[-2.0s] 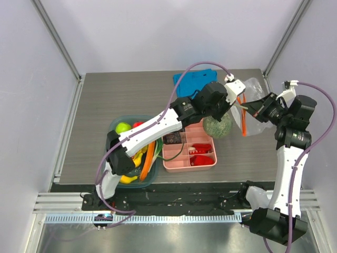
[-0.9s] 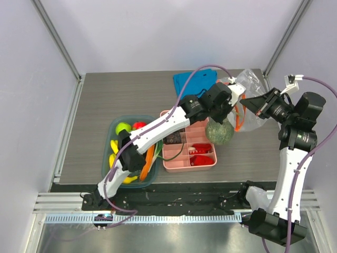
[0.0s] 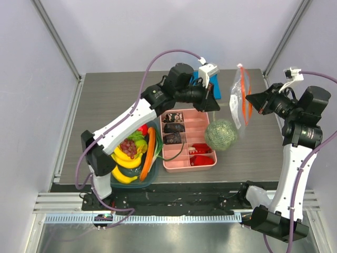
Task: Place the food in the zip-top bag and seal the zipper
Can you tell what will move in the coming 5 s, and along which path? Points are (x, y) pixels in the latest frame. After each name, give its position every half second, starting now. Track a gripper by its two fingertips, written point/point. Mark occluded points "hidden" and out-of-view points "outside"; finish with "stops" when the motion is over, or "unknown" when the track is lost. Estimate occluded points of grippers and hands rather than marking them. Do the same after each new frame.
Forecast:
green netted melon: (221, 135) (211, 147) (206, 152) stops
clear zip-top bag with orange zipper: (240, 100) (240, 100) (235, 107) (231, 119) (231, 124) (228, 118) (226, 113) (227, 112) (226, 113) (223, 116) (223, 118)
robot's left gripper: (221, 109)/(221, 109) (223, 117)/(223, 117) (204, 111)/(216, 122) (225, 92)/(235, 96) (221, 104)/(236, 110) (225, 115)/(230, 117) (218, 109)/(218, 109) (220, 103)/(220, 103) (221, 111)/(221, 111) (222, 109)/(223, 108) (204, 97)/(211, 102)
robot's right gripper: (248, 96)/(248, 96) (250, 97)/(250, 97) (244, 106)/(244, 106) (238, 114)/(238, 114) (238, 113)/(238, 113) (240, 114)/(240, 114) (247, 116)/(247, 116) (245, 96)/(258, 94) (230, 106)/(239, 103) (229, 114)/(229, 114) (234, 111)/(234, 111)

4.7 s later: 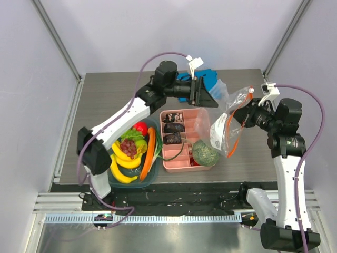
clear zip-top bag with orange zipper: (222, 117) (224, 118) (227, 119) (227, 114) (227, 116) (227, 118) (229, 119) (225, 119) (215, 113) (201, 108) (165, 91)
robot's left gripper: (214, 103)/(218, 104) (217, 112)/(224, 120) (224, 116)/(231, 122) (222, 113)/(222, 113) (214, 106)/(218, 106) (224, 115)/(227, 118) (227, 118)/(231, 121) (231, 119)/(231, 119) (201, 98)/(201, 98) (191, 95)/(191, 95) (156, 80)/(157, 80)
robot's right gripper: (232, 112)/(232, 112) (233, 111)/(233, 111) (233, 110)/(233, 110) (232, 110)/(232, 110) (232, 110)/(232, 110) (232, 110)/(232, 110) (232, 110)/(232, 110) (230, 112)/(230, 112) (227, 112)/(227, 112) (220, 110)/(232, 104) (217, 117)/(229, 106)

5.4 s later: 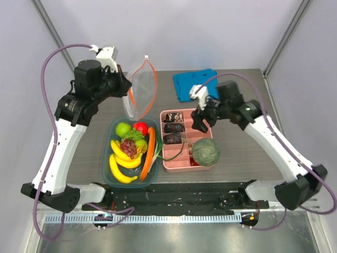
green netted melon: (206, 152) (206, 152) (206, 152) (204, 151) (192, 137) (164, 104) (139, 86) (137, 96) (138, 104) (132, 114) (128, 118)
clear zip-top bag with orange zipper: (140, 90) (125, 91) (124, 95) (124, 98) (124, 100) (125, 102) (126, 103) (128, 106) (130, 109) (125, 119) (123, 122)
robot's left gripper: (132, 83)/(132, 83) (116, 85)/(116, 85) (116, 88)/(116, 87) (116, 90)/(116, 90) (117, 92)/(117, 92) (120, 94)/(120, 94) (124, 93)/(124, 93) (128, 90)/(128, 90) (126, 93)/(126, 93) (124, 96)/(124, 96) (124, 99)/(124, 99)
robot's right gripper: (192, 127)/(199, 115) (182, 135)/(183, 127) (185, 144)/(186, 135) (186, 141)/(186, 141) (185, 114)/(185, 114) (170, 62)/(171, 62) (138, 45)/(138, 45) (130, 71)/(130, 71) (128, 76)/(128, 76) (124, 96)/(124, 96) (125, 119)/(133, 106)

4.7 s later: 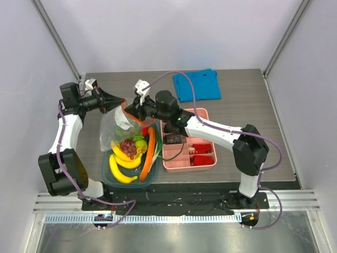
green netted melon: (129, 119) (127, 118) (130, 113) (156, 102) (193, 114) (232, 133) (243, 142) (241, 143) stops
clear zip-top bag with orange zipper: (123, 124) (122, 121) (128, 114) (155, 99) (191, 110) (229, 127) (240, 135) (237, 137) stops
green grape bunch: (133, 135) (133, 135) (133, 135) (133, 135) (133, 135) (133, 135) (133, 135) (133, 135) (133, 135) (134, 132) (139, 126)
robot's left gripper: (124, 100)/(124, 100) (124, 98)/(124, 98) (122, 93)/(122, 93) (129, 81)/(129, 81) (188, 94)/(194, 95) (153, 96)/(167, 102) (131, 133)/(141, 145) (127, 134)/(136, 146) (131, 134)/(136, 140) (134, 137)/(134, 137) (136, 124)/(136, 124)
robot's right gripper: (125, 110)/(125, 109) (141, 108)/(151, 97) (150, 117)/(155, 116) (164, 101)/(164, 101) (222, 98)/(222, 98) (252, 114)/(252, 114) (245, 123)/(245, 123) (239, 126)/(239, 126) (235, 129)/(240, 128) (234, 129)/(242, 128) (239, 128)/(239, 128)

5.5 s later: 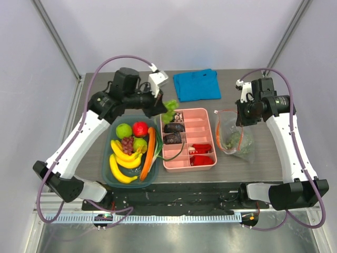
green netted melon: (240, 143) (230, 139) (230, 143) (230, 148) stops
clear zip-top bag with orange zipper: (235, 135) (228, 132) (227, 135) (226, 138) (227, 139) stops
green grape bunch: (170, 111) (225, 124) (224, 128) (222, 132) (222, 133) stops
red apple: (140, 129) hidden hidden (140, 129) (140, 129) (140, 129) (142, 129) (142, 128) (141, 126) (179, 103) (223, 125)
robot's left gripper: (168, 110)/(168, 111) (222, 121)/(222, 122) (221, 123)/(222, 125) (190, 109)/(203, 120) (125, 120)/(142, 121) (133, 126)/(148, 123) (135, 129)/(147, 126) (133, 128)/(148, 125) (134, 127)/(147, 124) (175, 106)/(190, 109) (214, 123)/(228, 125)
robot's right gripper: (238, 124)/(238, 124) (234, 120)/(234, 120) (233, 121)/(233, 121) (230, 124)/(230, 124) (228, 127)/(228, 127) (228, 127)/(228, 127) (228, 128)/(228, 128) (228, 129)/(228, 129) (228, 130)/(228, 130) (227, 130)/(227, 130) (230, 129)/(230, 129)

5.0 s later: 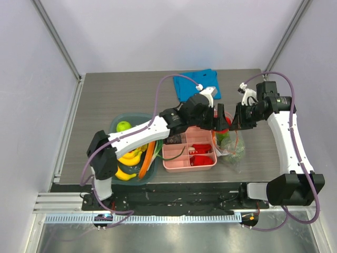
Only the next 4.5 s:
red apple: (223, 124) (221, 132) (221, 133) (221, 133) (221, 133) (221, 133) (222, 133) (222, 135) stops
green apple: (124, 129) (124, 129) (124, 129) (124, 129) (126, 128) (128, 119) (183, 109) (214, 122) (225, 137) (221, 143)
robot's left gripper: (214, 123)/(228, 125) (211, 126)/(229, 126) (151, 105)/(169, 106) (114, 127)/(133, 125) (119, 132)/(136, 130) (122, 125)/(136, 123) (179, 110)/(192, 115) (217, 133)/(228, 137) (221, 143)/(233, 148) (205, 131)/(213, 147)

